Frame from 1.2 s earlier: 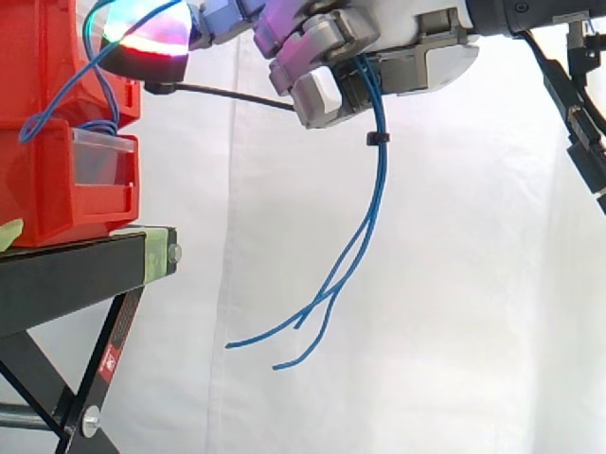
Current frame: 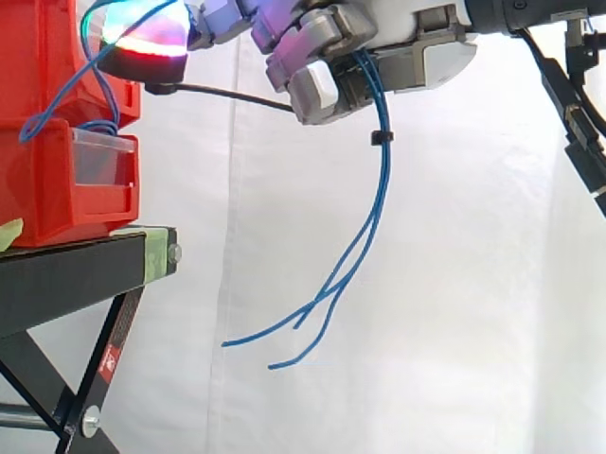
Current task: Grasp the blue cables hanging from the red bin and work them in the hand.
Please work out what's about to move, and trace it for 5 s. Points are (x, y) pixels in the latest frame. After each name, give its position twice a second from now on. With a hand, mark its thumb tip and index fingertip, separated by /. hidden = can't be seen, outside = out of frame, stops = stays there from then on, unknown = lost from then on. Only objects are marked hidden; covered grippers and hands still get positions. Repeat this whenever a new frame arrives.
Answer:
blue cable bundle: (266, 156) (257, 154) (257, 154) (260, 154) (260, 153) (253, 148) (249, 148) (248, 148) (247, 148) (251, 151) (256, 154)
robot hand: (148, 8)/(151, 0) (150, 13)/(153, 0) (147, 19)/(163, 0) (139, 12)/(175, 0) (135, 2)/(181, 0) (139, 0)/(165, 0) (144, 0)/(152, 0) (150, 0)/(148, 0) (161, 0)/(151, 0) (167, 0)/(155, 0) (173, 0)/(159, 0)

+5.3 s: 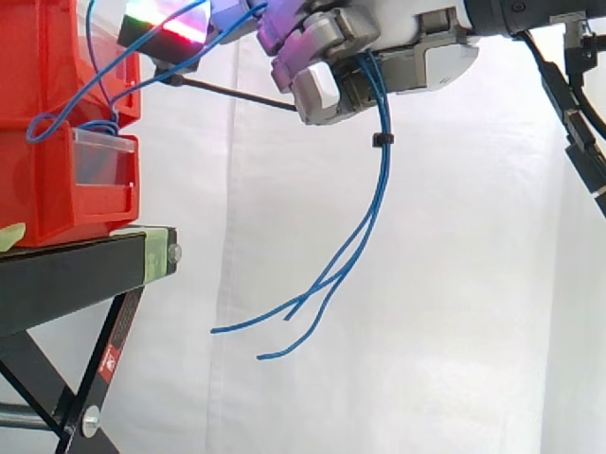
blue cable bundle: (259, 156) (267, 160) (274, 165) (279, 168) stops
robot hand: (176, 0)/(161, 0) (182, 23)/(171, 12) (189, 46)/(181, 24) (194, 62)/(189, 34) (197, 68)/(191, 41) (199, 72)/(193, 45) stops

